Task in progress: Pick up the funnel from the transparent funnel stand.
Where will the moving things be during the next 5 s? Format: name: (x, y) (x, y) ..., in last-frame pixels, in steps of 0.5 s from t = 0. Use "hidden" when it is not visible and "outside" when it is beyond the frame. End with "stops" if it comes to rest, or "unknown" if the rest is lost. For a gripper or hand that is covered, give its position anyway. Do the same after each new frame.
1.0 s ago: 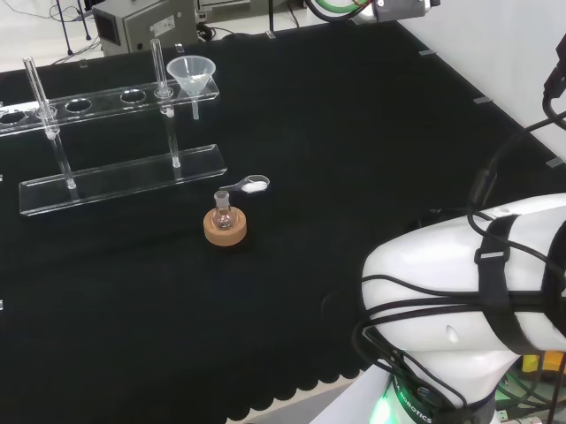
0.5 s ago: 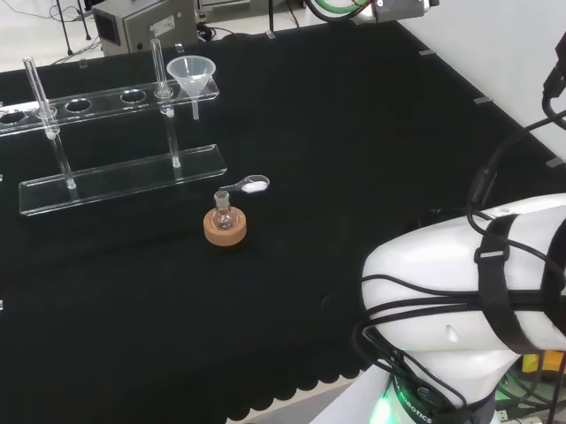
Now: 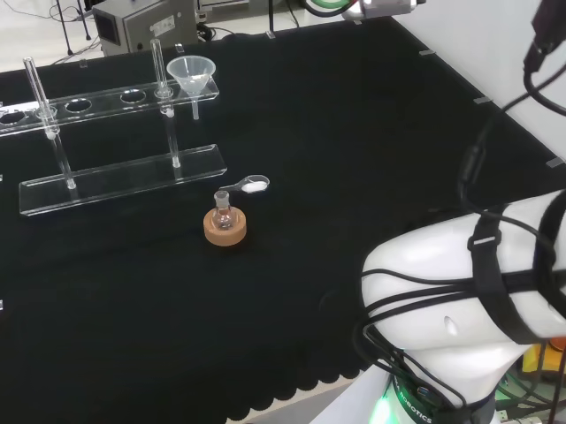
robot's hand: outside outside outside (211, 5) (187, 41) (178, 47) (178, 61) (181, 66) (181, 63) (191, 70) (194, 70)

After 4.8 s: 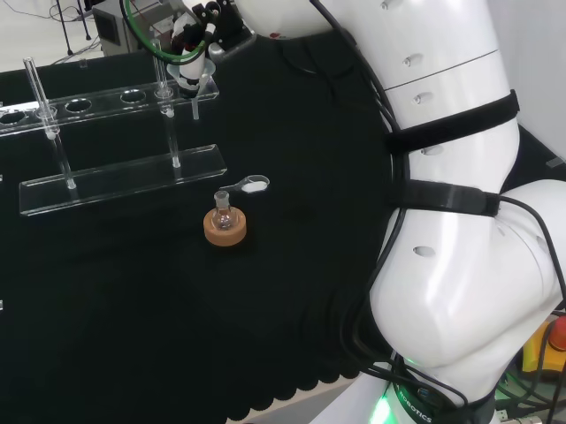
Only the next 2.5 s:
clear plastic funnel: (192, 79) (193, 79) (195, 80) (196, 80) (189, 45) (184, 23)
robot's hand: (193, 71) (194, 70) (194, 70) (206, 79) (199, 67) (188, 4)

